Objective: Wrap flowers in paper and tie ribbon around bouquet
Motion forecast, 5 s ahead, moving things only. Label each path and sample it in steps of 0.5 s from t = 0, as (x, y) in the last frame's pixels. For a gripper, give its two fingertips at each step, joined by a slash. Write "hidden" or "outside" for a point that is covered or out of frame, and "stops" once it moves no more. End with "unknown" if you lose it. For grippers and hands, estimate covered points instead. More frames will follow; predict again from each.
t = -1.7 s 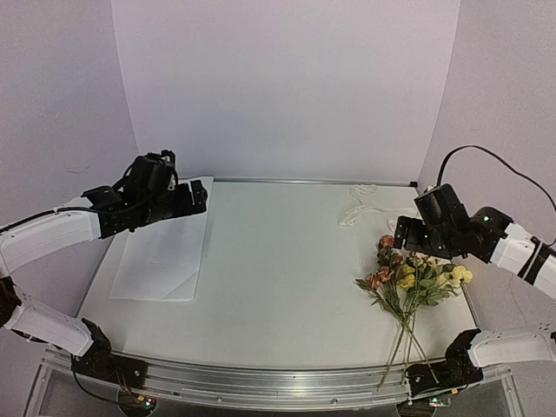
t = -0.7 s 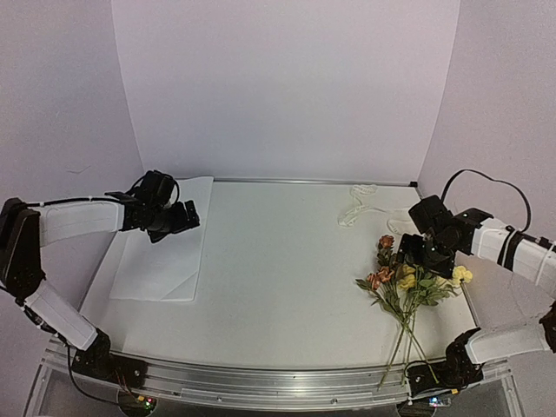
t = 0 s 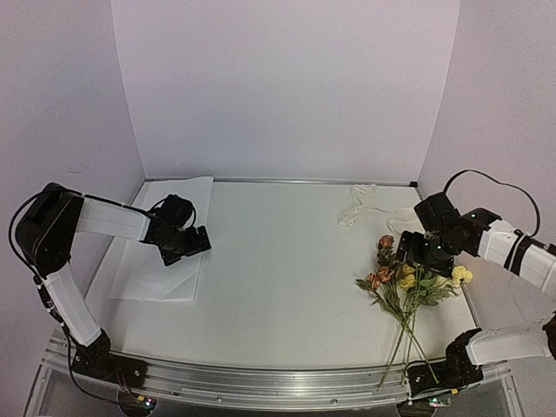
white wrapping paper: (163, 242) (181, 257) (198, 272) (202, 275) (202, 275) (203, 274) (217, 268) (236, 262) stops
left gripper: (202, 250)/(211, 248) (228, 269)/(235, 263) (255, 287)/(259, 278) (206, 273)/(212, 265) (161, 272)/(167, 266) (168, 268)/(175, 263) (190, 252)/(197, 247) (211, 244)/(216, 240) (210, 247)/(214, 245) (207, 249)/(211, 248) (206, 253)/(210, 251)
right gripper: (396, 259)/(407, 262) (387, 262)/(396, 265) (377, 266)/(386, 268) (311, 292)/(320, 295) (257, 315)/(266, 320) (254, 317)/(262, 323) (258, 317)/(265, 324) (266, 312)/(272, 319) (269, 307)/(276, 311) stops

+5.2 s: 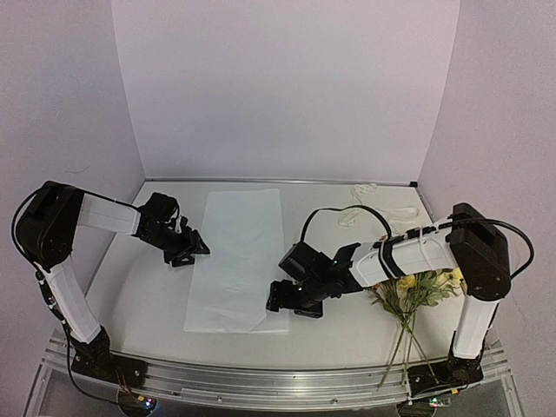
white wrapping paper: (240, 262) (244, 262) (244, 262) (245, 261) (241, 260) (231, 256) (227, 254) (233, 257) (241, 260) (250, 263) (254, 264)
left gripper: (206, 254)/(210, 252) (208, 255)/(210, 253) (208, 255)/(211, 253) (205, 259)/(208, 257) (201, 250)/(204, 247) (202, 220)/(205, 217) (241, 210)/(244, 207) (278, 225)/(281, 221) (274, 235)/(281, 231) (271, 245)/(281, 240) (259, 265)/(271, 260)
right gripper: (267, 308)/(275, 311) (266, 306)/(273, 311) (265, 306)/(273, 310) (264, 305)/(272, 310) (258, 307)/(266, 311) (249, 308)/(258, 313) (280, 286)/(290, 297) (319, 261)/(329, 276) (321, 261)/(330, 272) (322, 261)/(331, 269) (311, 254)/(319, 259)

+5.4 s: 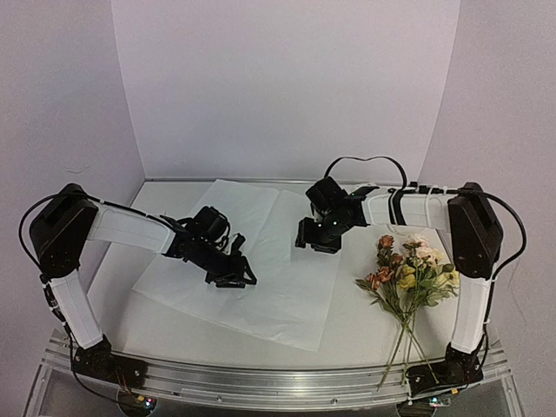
white wrapping paper: (254, 264) (254, 264) (254, 264) (251, 263) (249, 263) (245, 260) (254, 258) (266, 255) (276, 256) (282, 256) (284, 254)
left gripper: (245, 287)/(256, 282) (196, 265)/(211, 258) (180, 279)/(193, 272) (179, 281)/(192, 274) (180, 283)/(192, 276) (176, 284)/(191, 276) (181, 282)/(196, 276) (188, 280)/(204, 275) (208, 293)/(219, 289) (221, 305)/(229, 299) (229, 315)/(236, 306)
right gripper: (295, 245)/(304, 248) (317, 270)/(349, 281) (322, 270)/(348, 289) (312, 278)/(333, 300) (313, 286)/(330, 305) (317, 290)/(326, 297) (329, 276)/(334, 280) (343, 258)/(346, 263) (349, 247)/(352, 252) (350, 237)/(353, 243) (349, 227)/(351, 233)

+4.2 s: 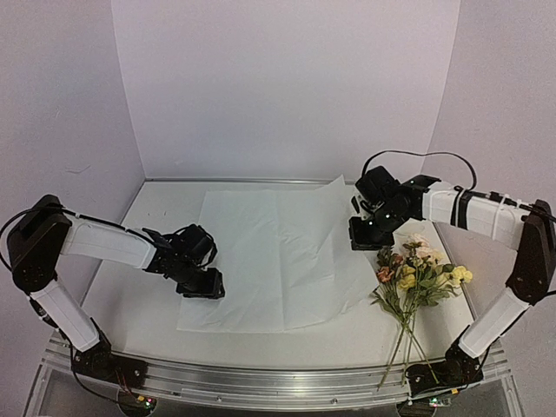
white wrapping paper: (280, 257) (282, 255) (285, 253) (284, 253) (277, 254) (270, 255) (264, 244) (263, 239) (296, 212) (265, 197) (261, 229)
left gripper: (215, 298)/(224, 295) (224, 308)/(231, 302) (232, 318)/(239, 309) (241, 317)/(248, 305) (250, 300)/(259, 286) (260, 282)/(270, 268) (299, 264)/(312, 245) (305, 244)/(318, 222) (317, 171)/(322, 163) (186, 155)/(190, 149) (176, 197)/(180, 192)
right gripper: (351, 243)/(354, 249) (350, 233)/(352, 239) (348, 223)/(351, 229) (343, 214)/(346, 220) (333, 207)/(335, 212) (322, 200)/(324, 204) (316, 192)/(319, 195) (319, 182)/(322, 186) (346, 137)/(363, 156) (348, 136)/(377, 158) (310, 189)/(336, 203)

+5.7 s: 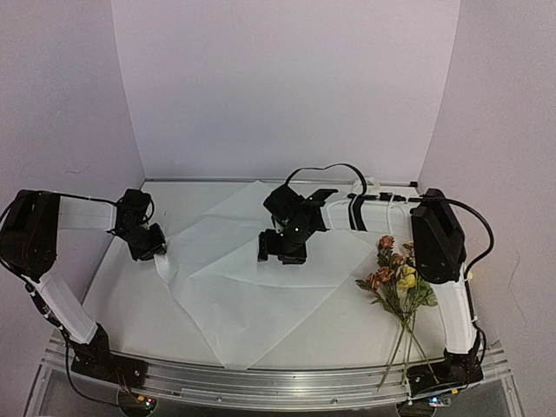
orange flower stem: (391, 291) (391, 291) (391, 291) (391, 291) (391, 291) (391, 291) (391, 291) (390, 291) (385, 285) (364, 244) (344, 202)
pale pink flower stem: (414, 287) (414, 287) (414, 287) (414, 287) (414, 287) (414, 287) (414, 287) (414, 287) (407, 280) (381, 235) (356, 189)
yellow flower stem: (423, 300) (423, 300) (423, 300) (423, 300) (423, 300) (423, 300) (423, 300) (422, 299) (414, 291) (390, 247) (366, 202)
left gripper: (162, 254)/(166, 248) (159, 240)/(172, 232) (178, 246)/(192, 238) (204, 267)/(213, 261) (195, 272)/(205, 266) (198, 263)/(209, 258) (205, 240)/(218, 233) (207, 236)/(220, 228) (209, 237)/(222, 228) (217, 242)/(228, 234) (225, 248)/(235, 240)
right gripper: (259, 260)/(281, 262) (269, 272)/(291, 273) (273, 279)/(295, 278) (276, 280)/(298, 278) (281, 280)/(303, 277) (299, 272)/(321, 271) (359, 275)/(373, 275) (386, 315)/(411, 321) (392, 315)/(402, 320) (370, 270)/(379, 274) (348, 225)/(355, 228)

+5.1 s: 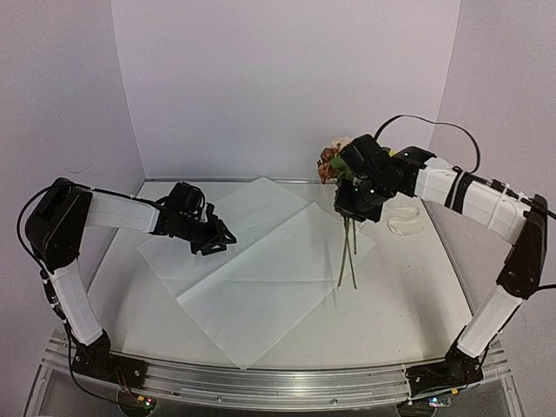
orange flower stem: (339, 191) (295, 182) (270, 188) (246, 209) (238, 219) (238, 219) (239, 219) (240, 219) (238, 216) (234, 212) (230, 208)
pale pink flower stem: (349, 177) (306, 171) (280, 177) (260, 196) (257, 204) (259, 204) (262, 205) (266, 207) stops
yellow flower stem: (360, 190) (314, 181) (287, 187) (271, 207) (270, 215) (271, 215) stops
left gripper: (227, 249)/(236, 242) (237, 265)/(245, 258) (235, 271)/(243, 265) (232, 275)/(241, 269) (231, 274)/(239, 268) (228, 243)/(234, 235) (229, 225)/(234, 217) (232, 224)/(239, 218) (231, 217)/(237, 213) (228, 209)/(234, 206) (226, 202)/(231, 200)
right gripper: (342, 213)/(349, 216) (297, 205)/(304, 208) (271, 211)/(277, 215) (249, 219)/(263, 227) (253, 230)/(270, 239) (257, 245)/(270, 251) (259, 253)/(269, 258) (263, 256)/(271, 260) stops

